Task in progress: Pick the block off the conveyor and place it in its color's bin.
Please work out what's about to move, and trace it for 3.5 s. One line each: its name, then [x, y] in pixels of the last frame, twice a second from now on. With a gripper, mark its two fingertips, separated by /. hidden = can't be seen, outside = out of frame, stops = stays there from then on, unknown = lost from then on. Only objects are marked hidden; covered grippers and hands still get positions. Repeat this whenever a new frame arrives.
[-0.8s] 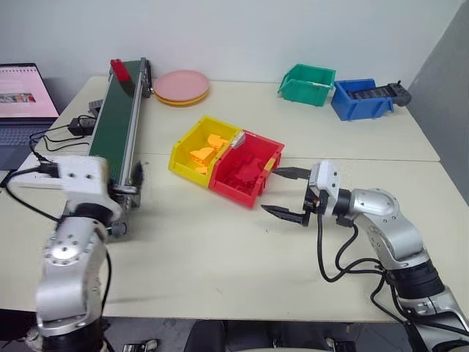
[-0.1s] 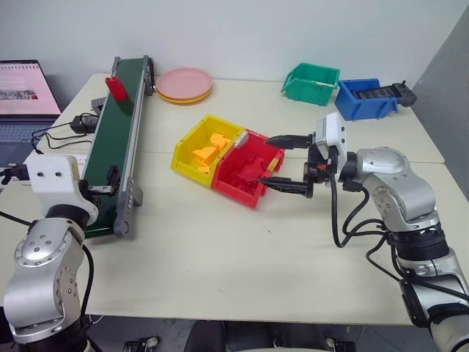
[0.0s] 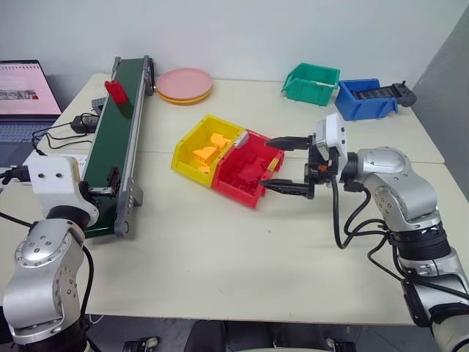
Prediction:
red block: [116, 92] [110, 112] [103, 132] [98, 159] [97, 174] [143, 171] [218, 161] [248, 166]
left gripper: [71, 167]/[116, 167] [69, 164]/[113, 164] [71, 163]/[114, 163] [80, 168]/[120, 167] [86, 169]/[114, 167] [140, 160]/[157, 161] [222, 146]/[234, 154] [254, 142]/[264, 153]
right gripper: [265, 143]/[259, 182] [261, 147]/[255, 185] [259, 151]/[252, 188] [262, 155]/[256, 194] [265, 157]/[259, 197] [282, 157]/[272, 196] [309, 158]/[294, 195] [320, 160]/[303, 197]

